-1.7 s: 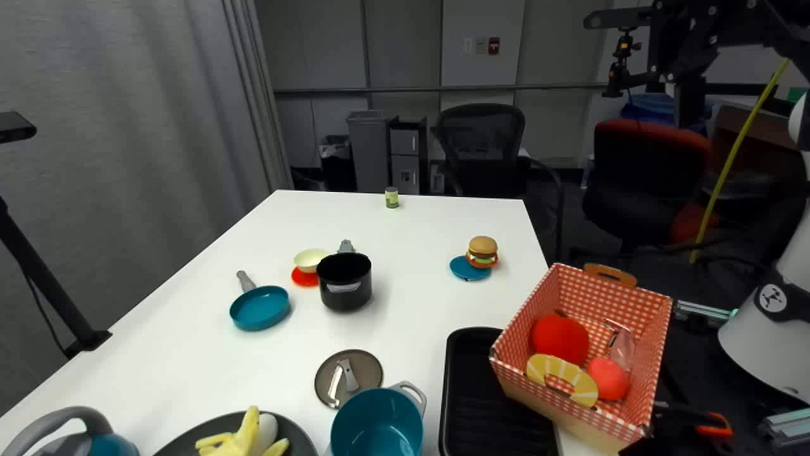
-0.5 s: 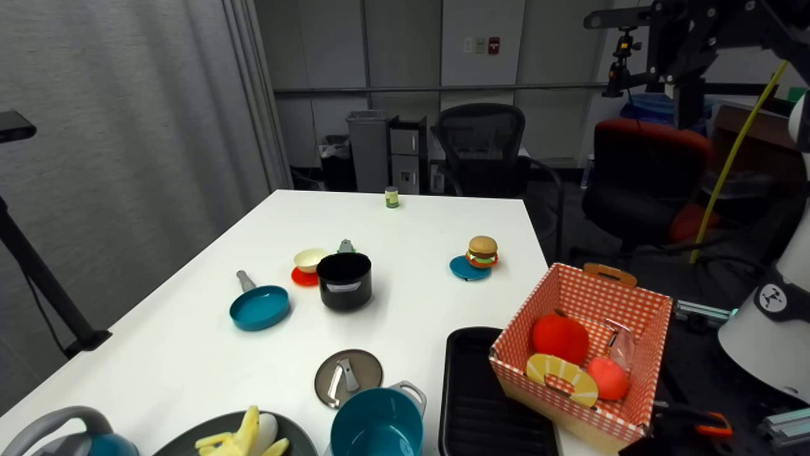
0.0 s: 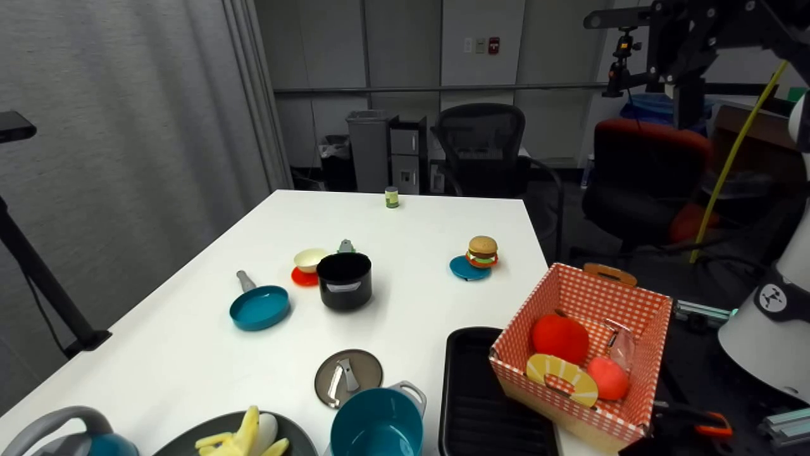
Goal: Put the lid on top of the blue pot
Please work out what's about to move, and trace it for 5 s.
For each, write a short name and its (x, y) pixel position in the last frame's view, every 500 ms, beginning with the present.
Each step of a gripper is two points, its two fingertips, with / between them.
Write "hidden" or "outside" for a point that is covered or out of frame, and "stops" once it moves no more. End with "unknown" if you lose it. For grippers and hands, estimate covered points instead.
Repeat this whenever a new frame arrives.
gripper: (692, 127)/outside (692, 127)/outside (692, 127)/outside (692, 127)/outside (690, 131)/(809, 151) (666, 146)/(767, 175) (606, 170)/(679, 210) (541, 202)/(596, 251) (470, 223)/(510, 277) (406, 237)/(436, 295) (355, 271)/(383, 340)

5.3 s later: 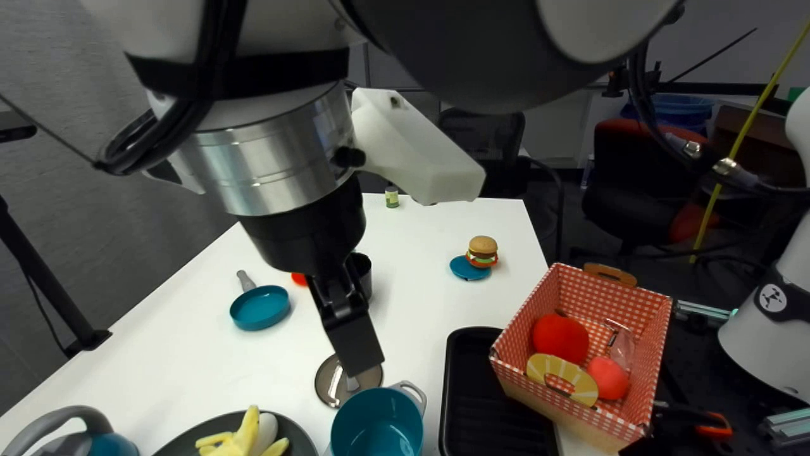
gripper: (340, 286)/(366, 358) (330, 266)/(344, 327) (325, 232)/(320, 282) (326, 211)/(298, 251) (315, 230)/(264, 262) (320, 252)/(259, 270) (342, 292)/(280, 305) (357, 301)/(297, 311) (368, 304)/(310, 312) (371, 299)/(315, 307) (372, 299)/(316, 306)

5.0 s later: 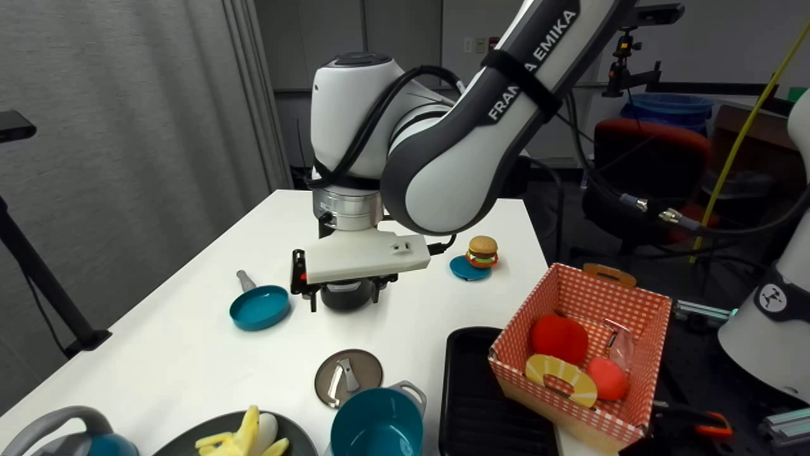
gripper: (372, 299)/(316, 306) (372, 306)/(319, 317) (367, 314)/(316, 330) (363, 332)/(311, 351) (366, 342)/(315, 362) (371, 351)/(322, 374) (371, 361)/(333, 379) (357, 370)/(348, 374) (357, 368)/(349, 371) stops

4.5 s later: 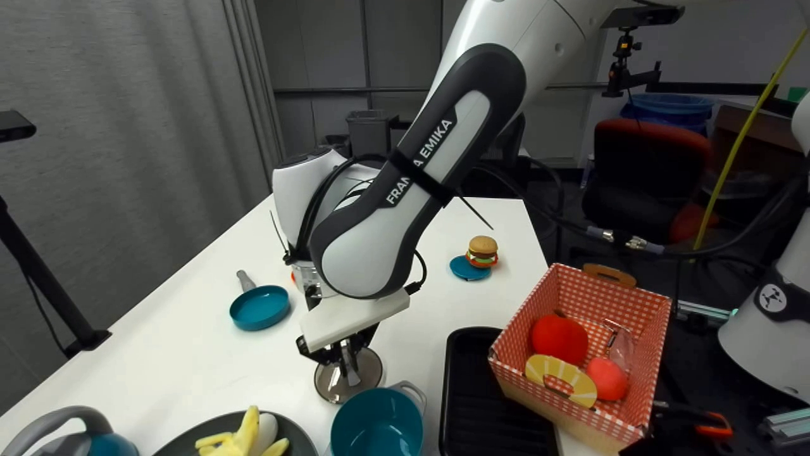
tinted transparent lid with gray handle: (348, 375) (346, 367) (345, 359) (343, 353) (345, 371) (346, 389) (348, 411) (355, 428) (371, 437) (377, 438) (378, 437)
gripper: (353, 367)/(346, 371) (351, 367)/(343, 371) (350, 353)/(341, 357) (348, 344)/(340, 348) (352, 359)/(343, 364) (350, 377)/(341, 382) (351, 399)/(342, 406) (361, 416)/(351, 423) (377, 423)/(367, 431) (383, 426)/(373, 434) (383, 427)/(373, 434)

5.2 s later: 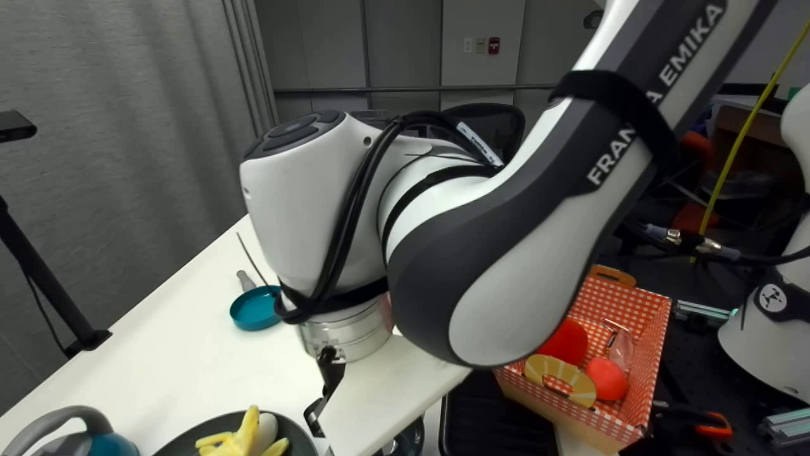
gripper: (383, 425)/(374, 433) (400, 408)/(371, 430) (420, 389)/(363, 432) (420, 389)/(362, 432) (421, 391)/(362, 435) (428, 384)/(367, 431) (458, 375)/(396, 415) (497, 358)/(434, 383) (516, 325)/(454, 341) (500, 287)/(437, 286) (494, 266)/(432, 259)

